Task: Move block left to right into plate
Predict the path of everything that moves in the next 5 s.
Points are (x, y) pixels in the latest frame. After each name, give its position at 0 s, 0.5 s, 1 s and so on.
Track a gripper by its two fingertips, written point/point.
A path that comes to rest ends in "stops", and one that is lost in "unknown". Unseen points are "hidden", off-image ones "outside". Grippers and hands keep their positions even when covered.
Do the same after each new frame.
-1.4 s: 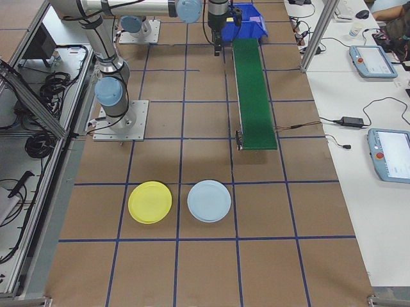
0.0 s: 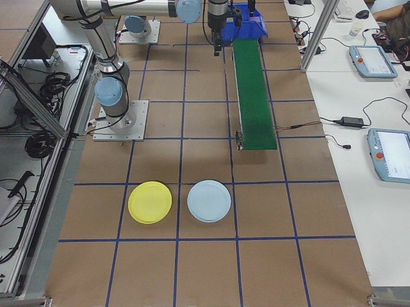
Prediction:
purple block: (255, 20) (255, 20) (255, 19) (256, 18) (256, 16) (253, 18) (250, 20) (247, 30) (245, 39) (246, 43) (246, 46)
robot's left gripper: (251, 10)/(253, 18) (257, 15)/(259, 23) (257, 21)/(258, 28) (257, 27)/(258, 30) (260, 18)/(260, 21) (252, 6)/(253, 8) (253, 24)/(253, 27) (251, 38)/(251, 43) (248, 37)/(248, 46) (251, 26)/(251, 35) (249, 6)/(251, 13)

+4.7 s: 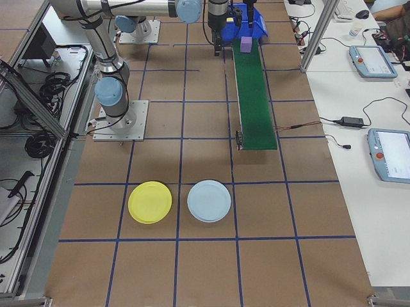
purple block: (246, 44) (247, 48) (247, 51) (247, 54) (248, 58) (249, 62) (249, 67) (250, 70) hidden hidden hidden
yellow block: (230, 21) (230, 21) (230, 21) (230, 21) (230, 21) (230, 21) hidden hidden hidden hidden (245, 32)
robot's left gripper: (251, 19)/(251, 27) (246, 0)/(249, 8) (234, 10)/(237, 18) (232, 16)/(235, 24) (234, 26)/(236, 32) (231, 27)/(232, 32) (230, 24)/(232, 28) (241, 8)/(242, 12) (245, 8)/(245, 13) (252, 26)/(252, 31) (251, 34)/(251, 39)
robot's right gripper: (215, 43)/(217, 56) (215, 43)/(217, 56) (215, 42)/(217, 56) (215, 43)/(217, 56) (215, 43)/(217, 56) (215, 43)/(217, 56) (217, 42)/(219, 56) (233, 56)/(234, 72) (242, 82)/(245, 99) (246, 95)/(249, 112) (249, 100)/(251, 117)

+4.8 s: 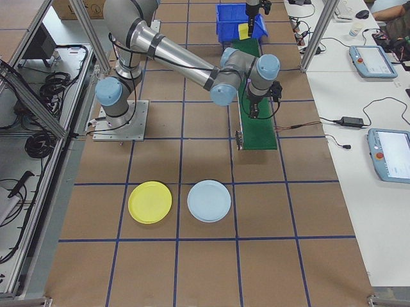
purple block: hidden hidden (253, 95) (253, 97) (254, 102) (255, 107) (256, 111) (256, 114) (256, 116) (252, 125) (245, 138)
yellow block: (245, 31) (244, 34) (244, 36) (245, 40) (246, 46) (247, 50) (248, 53) (249, 57) (250, 61) (250, 65) (250, 69)
robot's left gripper: (251, 32)/(251, 38) (251, 36)/(251, 41) (250, 34)/(250, 43) (252, 31)/(253, 39) (247, 13)/(248, 20) outside outside outside stops
robot's right gripper: (249, 99)/(251, 116) (251, 101)/(252, 118) (254, 105)/(254, 122) (258, 102)/(257, 119) (259, 101)/(258, 119) (259, 102)/(259, 119) (261, 105)/(261, 122) (260, 107)/(261, 124) (259, 116)/(259, 118) (258, 119)/(258, 120) (250, 133)/(250, 134)

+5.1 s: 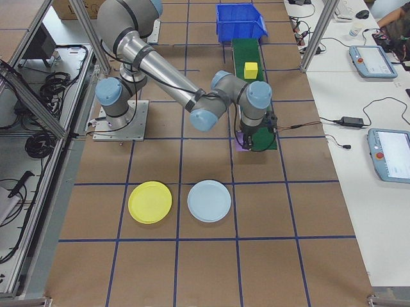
purple block: (243, 141) (223, 173) (210, 195) (215, 200) stops
yellow block: (250, 70) (251, 75) (252, 79) (253, 84) hidden hidden (254, 98) (255, 102) (255, 105) (257, 113) (248, 127)
robot's right gripper: (243, 142)/(244, 144) (217, 181)/(217, 184) (211, 183)/(212, 204) (220, 177)/(221, 198) (242, 137)/(245, 156) (251, 108)/(255, 126) (257, 100)/(260, 117) (261, 95)/(262, 113) (261, 95)/(261, 112) (260, 111)/(260, 119) (255, 124)/(256, 127)

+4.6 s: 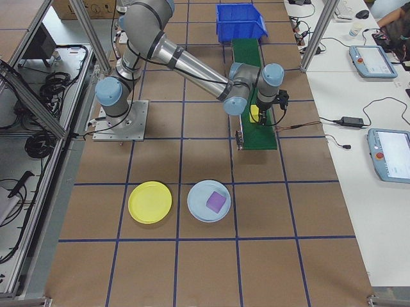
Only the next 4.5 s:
yellow block: (257, 114) (247, 129) (234, 146) (174, 185) (152, 191) stops
robot's right gripper: (259, 114)/(260, 120) (254, 126)/(254, 129) (222, 159)/(222, 162) (173, 184)/(172, 187) (155, 184)/(151, 193) (157, 184)/(149, 204) (171, 171)/(164, 191) (212, 114)/(210, 130) (219, 61)/(222, 74) (216, 37)/(218, 50)

